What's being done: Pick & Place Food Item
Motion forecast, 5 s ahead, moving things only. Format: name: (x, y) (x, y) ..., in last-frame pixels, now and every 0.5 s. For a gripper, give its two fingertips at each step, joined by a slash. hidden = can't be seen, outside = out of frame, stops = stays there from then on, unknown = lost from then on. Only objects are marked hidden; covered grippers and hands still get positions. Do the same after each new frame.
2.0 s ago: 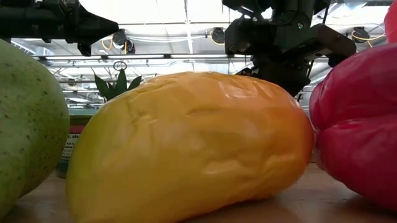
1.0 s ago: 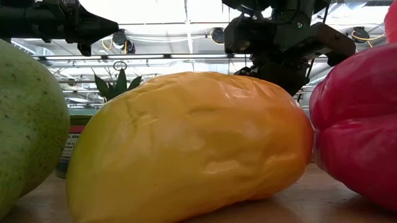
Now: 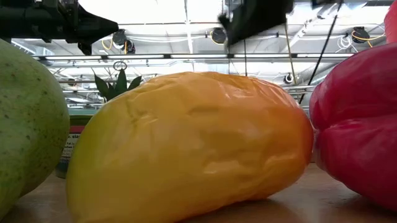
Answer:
robot's left gripper: (119, 26)/(118, 24) (119, 26)/(118, 24) (119, 27)/(118, 24) (119, 27)/(118, 24) (154, 14)/(153, 11) (258, 62)/(260, 60) (268, 117)/(270, 116) (283, 109)/(284, 109) (251, 144)/(252, 144) (185, 154)/(184, 155) (179, 108)/(178, 109)
robot's right gripper: (223, 42)/(223, 42) outside outside (293, 12)/(292, 14) (294, 8)/(291, 12) (294, 9)/(291, 13) (295, 7)/(291, 11) stops

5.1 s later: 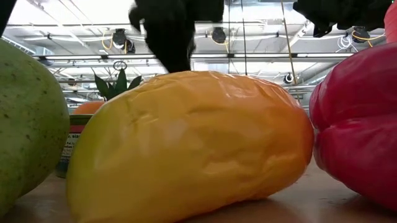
robot's left gripper: (189, 85)/(189, 85) (152, 18)/(152, 16) (145, 47)/(146, 45) (148, 60)/(149, 59) (137, 49)/(138, 48) (126, 46)/(127, 45) (126, 47)/(126, 46) (124, 48)/(125, 47) (125, 48)/(125, 47) (125, 48)/(125, 48) (153, 72)/(153, 72)
robot's right gripper: (295, 6)/(292, 10) (284, 31)/(284, 34) (259, 48)/(260, 49) (213, 74)/(214, 75) (179, 67)/(179, 69) (161, 104)/(159, 103) (154, 110)/(155, 108) (163, 127)/(164, 125) (166, 130)/(168, 128) (167, 90)/(168, 91) (188, 14)/(186, 23)

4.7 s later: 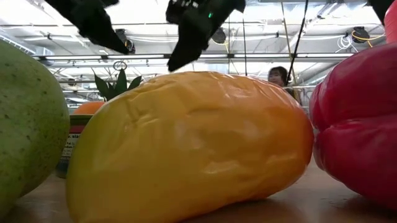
clear plastic bottle: hidden hidden hidden hidden hidden hidden hidden hidden hidden (205, 75) (191, 51)
robot's left gripper: (131, 55)/(131, 55) (162, 72)/(161, 72) (181, 87)/(174, 88) (177, 85)/(165, 84) (171, 113)/(161, 109) (173, 122)/(166, 121) (168, 137)/(161, 139) (162, 145)/(158, 148) (155, 145)/(153, 146) (143, 87)/(142, 89) (134, 70)/(131, 74)
robot's right gripper: (170, 66)/(172, 71) outside (255, 17)/(254, 18) (262, 26)/(262, 27) (260, 31)/(260, 32) (262, 35)/(261, 36) (261, 33)/(261, 33) (261, 32)/(261, 33) (262, 29)/(262, 30) (264, 27)/(263, 28) (268, 21)/(266, 22)

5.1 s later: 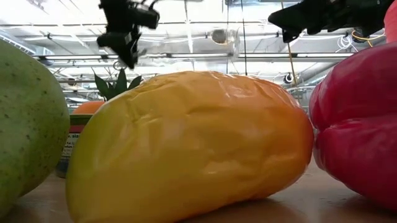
clear plastic bottle: (189, 48) (214, 39) (211, 29) (206, 19) (203, 14) (203, 12) (202, 11) (201, 12) (201, 13) (203, 15) (212, 21)
robot's left gripper: (136, 63)/(134, 68) (169, 42)/(166, 48) (168, 32)/(167, 37) (171, 33)/(170, 37) (173, 30)/(172, 34) (173, 28)/(172, 32) (173, 28)/(172, 32) (173, 29)/(172, 33) (171, 31)/(169, 35) (167, 32)/(165, 36) (164, 33)/(162, 37)
robot's right gripper: (269, 20)/(268, 21) (277, 33)/(277, 33) (280, 64)/(280, 64) (316, 82)/(316, 82) (367, 88)/(367, 88) (357, 110)/(357, 110) (336, 125)/(336, 125) (316, 129)/(316, 129) (294, 125)/(294, 125) (287, 113)/(287, 113) (277, 43)/(277, 43)

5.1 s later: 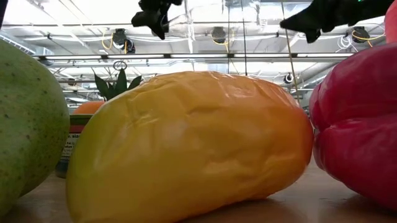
clear plastic bottle: (214, 22) (214, 45) (214, 68) (211, 83) (212, 85) hidden hidden hidden hidden hidden hidden
robot's left gripper: (167, 34)/(164, 39) (183, 49)/(177, 55) (194, 58)/(188, 64) (198, 67)/(191, 73) (200, 66)/(193, 72) (199, 68)/(187, 75) (200, 62)/(190, 72) (157, 40)/(157, 40) (145, 38)/(144, 36) (138, 48)/(137, 47) (136, 46)/(136, 44)
robot's right gripper: (280, 27)/(280, 27) (284, 13)/(284, 13) (284, 20)/(284, 20) (283, 22)/(283, 22) (278, 28)/(278, 28) (278, 27)/(278, 27) (278, 28)/(278, 28) (278, 32)/(278, 32) (256, 58)/(257, 61) (248, 81)/(258, 96) (242, 92)/(251, 106)

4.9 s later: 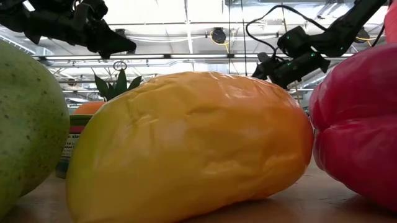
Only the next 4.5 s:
robot's left gripper: (137, 46)/(136, 44) (136, 46)/(136, 44) (136, 46)/(136, 45) (136, 46)/(136, 45) (136, 47)/(135, 46) (136, 48)/(135, 47) (134, 53)/(134, 52) stops
robot's right gripper: (243, 91)/(252, 105) (240, 97)/(249, 110) (236, 101)/(244, 113) (232, 97)/(236, 103) (227, 89)/(228, 92) (247, 58)/(249, 62) (256, 86)/(252, 81) (263, 96)/(260, 92) (264, 101)/(262, 97) (262, 108)/(260, 105)

